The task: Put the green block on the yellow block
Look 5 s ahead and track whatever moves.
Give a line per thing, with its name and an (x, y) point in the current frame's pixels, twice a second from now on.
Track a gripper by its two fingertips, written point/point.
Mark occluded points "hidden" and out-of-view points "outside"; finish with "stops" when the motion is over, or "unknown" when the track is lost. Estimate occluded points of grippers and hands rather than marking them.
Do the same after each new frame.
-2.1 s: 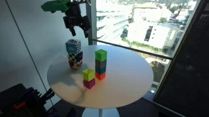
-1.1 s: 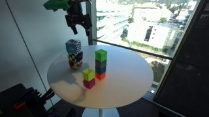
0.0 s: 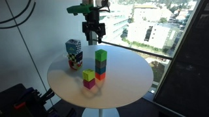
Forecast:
green block: (101, 55) (101, 55) (101, 55) (101, 55) (101, 55) (101, 55) (101, 52) (99, 49) (96, 50) (95, 53) (93, 55)
gripper: (99, 43)/(89, 41) (102, 48)/(93, 45) (104, 51)/(95, 47) (106, 52)/(97, 49) (106, 54)/(97, 50) (105, 55)/(99, 53) (104, 52)/(99, 50) (103, 48)/(97, 46) (100, 49)/(94, 48) (98, 52)/(91, 51) (97, 53)/(91, 52)

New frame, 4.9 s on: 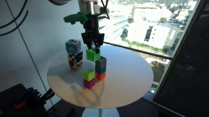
green block: (93, 55) (91, 57) (89, 59) (88, 63) (88, 65) (89, 66) stops
gripper: (97, 53)/(91, 52) (97, 54)/(90, 53) (93, 58)/(87, 56) (92, 62)/(86, 60) (92, 65)/(86, 63) (92, 66)/(86, 64) (92, 66)/(87, 64) (92, 67)/(86, 64) (92, 67)/(86, 64) (92, 67)/(86, 65) (94, 67)/(84, 63)

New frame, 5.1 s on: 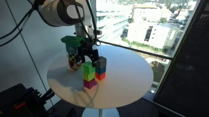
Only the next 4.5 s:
gripper: (94, 67)/(84, 63) (93, 64)/(84, 60) (91, 60)/(81, 56) (87, 55)/(77, 52) (83, 50)/(72, 47) (81, 43)/(70, 40) (80, 36)/(68, 33) (76, 33)/(63, 29) (75, 31)/(62, 28) (75, 30)/(62, 27)

